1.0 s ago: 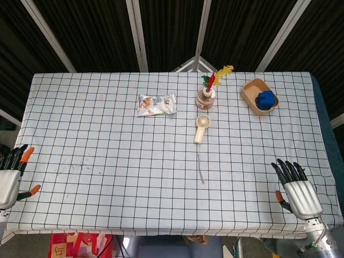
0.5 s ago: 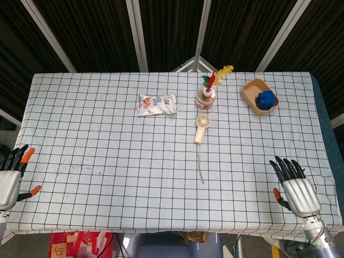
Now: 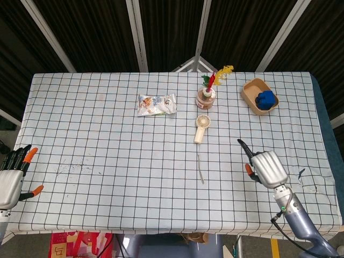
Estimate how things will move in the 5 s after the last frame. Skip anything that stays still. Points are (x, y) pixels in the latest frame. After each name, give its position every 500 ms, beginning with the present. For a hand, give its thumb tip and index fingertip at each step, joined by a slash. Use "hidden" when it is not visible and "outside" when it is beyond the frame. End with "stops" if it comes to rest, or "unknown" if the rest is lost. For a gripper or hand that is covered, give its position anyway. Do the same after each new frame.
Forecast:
right robot hand: (247, 164)/(238, 140) (216, 150)/(204, 132) (211, 145)/(202, 129) (212, 144)/(204, 127) (212, 145)/(205, 128) (210, 145)/(203, 128) (211, 147)/(204, 129) (211, 148)/(204, 130) (212, 148)/(203, 130) (218, 149)/(209, 132) (245, 160)/(236, 138)

